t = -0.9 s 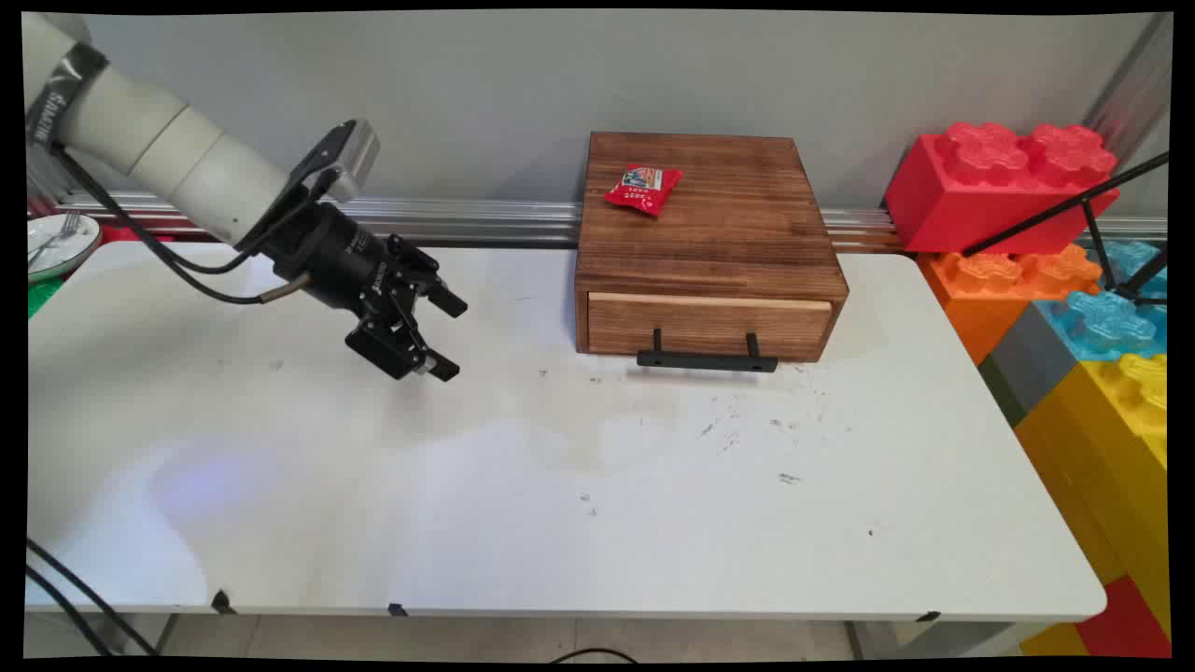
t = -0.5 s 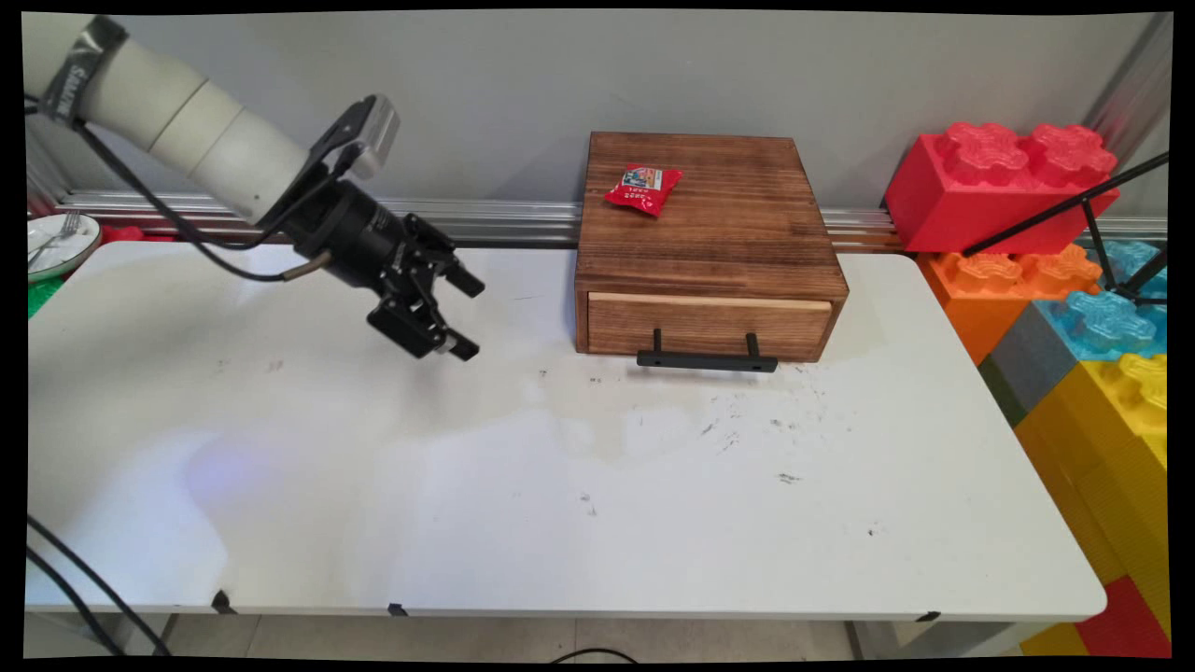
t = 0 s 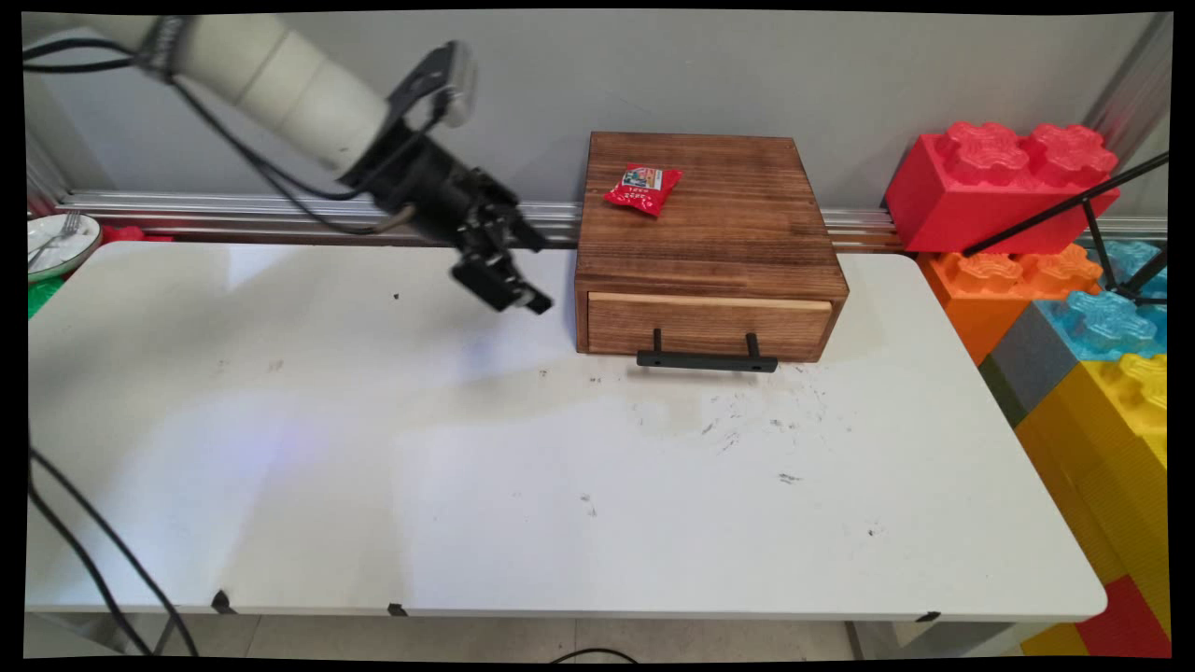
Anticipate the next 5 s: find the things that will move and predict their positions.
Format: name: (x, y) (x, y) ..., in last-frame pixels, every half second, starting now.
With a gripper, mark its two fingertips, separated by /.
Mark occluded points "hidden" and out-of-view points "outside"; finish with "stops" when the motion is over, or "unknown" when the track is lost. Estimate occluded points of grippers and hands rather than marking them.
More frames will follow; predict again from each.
wooden drawer with black handle: (704, 273) (704, 273) (704, 273) (704, 273) (704, 273) (704, 273) (704, 273) (707, 292) (709, 311) (711, 331) (713, 350)
black robot gripper: (541, 245)/(545, 306) (627, 251)/(631, 314) (671, 292)/(664, 354) (688, 324)/(680, 386) (695, 341)/(689, 403) (699, 353)/(697, 416) (704, 366)/(704, 429) (705, 391)/(706, 455) (707, 415)/(708, 481) (706, 441)/(708, 509) (701, 467)/(703, 539)

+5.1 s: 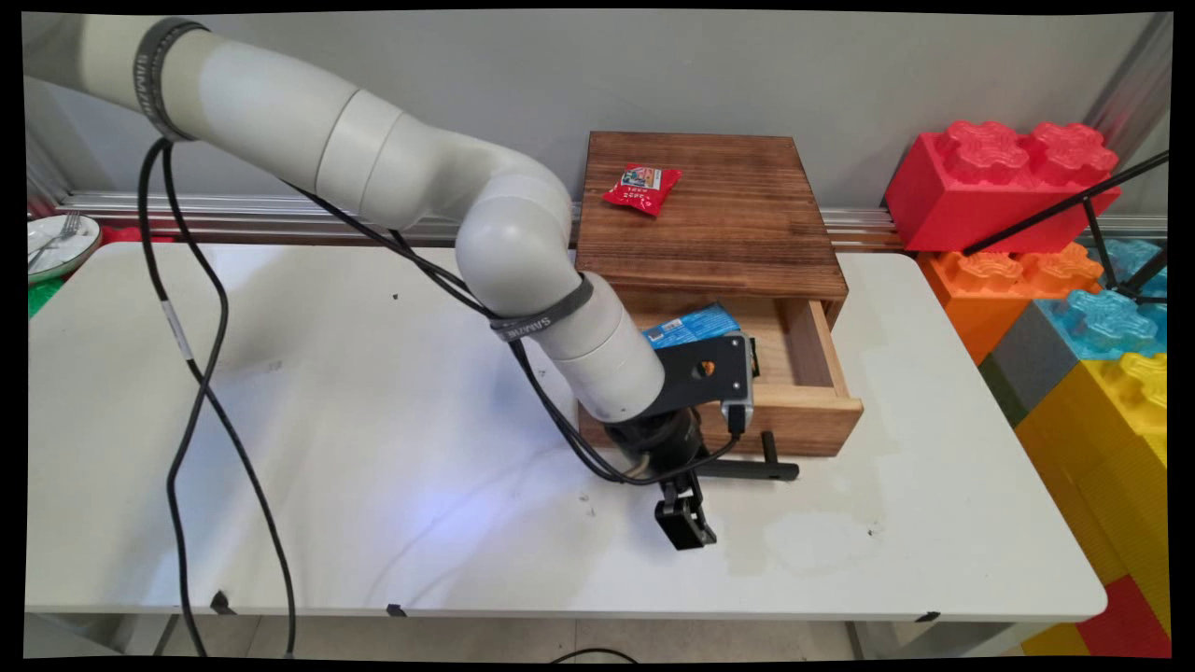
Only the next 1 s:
wooden drawer with black handle: (713, 353) (717, 374) (720, 392)
blue snack packet: (691, 334) (693, 352) (695, 370)
dark snack packet: (728, 360) (732, 381) (736, 400)
black robot gripper: (700, 470)/(702, 543) (702, 498)/(704, 575) (705, 524)/(707, 606)

